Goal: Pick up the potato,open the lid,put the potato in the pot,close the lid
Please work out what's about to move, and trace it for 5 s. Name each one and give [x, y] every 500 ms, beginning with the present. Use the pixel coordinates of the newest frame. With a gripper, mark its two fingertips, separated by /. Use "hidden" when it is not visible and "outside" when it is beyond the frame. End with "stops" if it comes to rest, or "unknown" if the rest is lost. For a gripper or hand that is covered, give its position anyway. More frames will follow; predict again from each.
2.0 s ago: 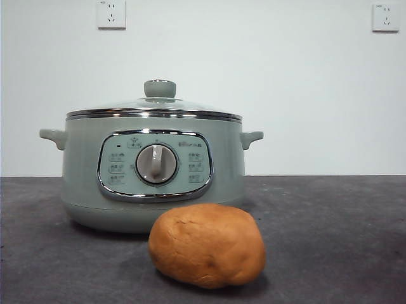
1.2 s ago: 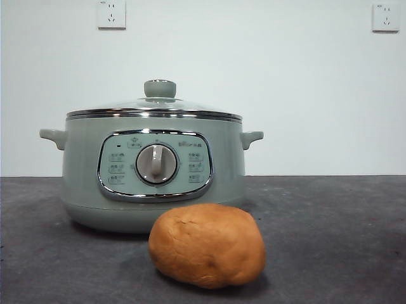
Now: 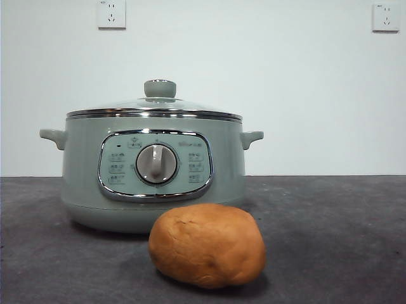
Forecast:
orange-brown potato: [207, 246] [207, 246] [207, 246] [207, 246] [207, 246] [207, 246] [209, 245] [227, 226] [302, 107] [356, 14] [357, 13]
left gripper: outside outside [12, 44]/[47, 1] [18, 65]/[54, 5] [27, 75]/[65, 10] [30, 81]/[69, 12] [29, 82]/[68, 13] [41, 72]/[81, 11] [96, 68]/[140, 33] [144, 94]/[188, 84] [150, 94]/[177, 92]
right gripper: outside outside outside [294, 27]/[341, 45] [216, 95]/[283, 127] [178, 186]/[252, 196] [175, 238]/[239, 223] [194, 225]/[245, 208] [274, 93]/[314, 88] [335, 1]/[367, 1] [336, 0]/[368, 0]

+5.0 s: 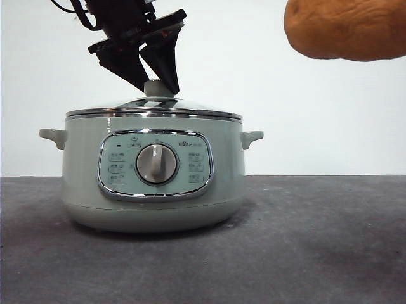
orange-brown potato: [357, 13] [325, 28] [185, 44] hidden hidden hidden hidden hidden hidden hidden hidden
glass pot lid with green knob: [155, 106] [149, 46] [63, 49] [15, 53] [18, 54] [59, 53] [103, 51] [142, 70] [150, 101] [152, 103] [155, 106]
left gripper: [150, 94]/[177, 92] [142, 28]/[170, 26] [59, 30]/[85, 33] [2, 34]/[32, 37] [6, 35]/[34, 37] [49, 32]/[78, 34] [95, 28]/[127, 29] [132, 48]/[165, 50] [144, 87]/[174, 89] [148, 91]/[175, 91] [143, 77]/[178, 69]
right gripper: [336, 0]/[368, 0] [288, 13]/[362, 26] [158, 35]/[213, 45] [135, 130]/[182, 138] [124, 134]/[192, 149] [160, 38]/[221, 47] outside outside outside outside outside

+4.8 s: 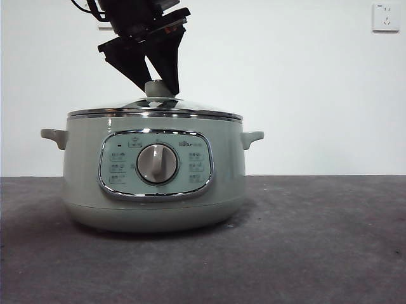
left gripper: [150, 94]/[177, 94] [135, 56]/[178, 39] outside outside outside outside outside outside outside outside outside

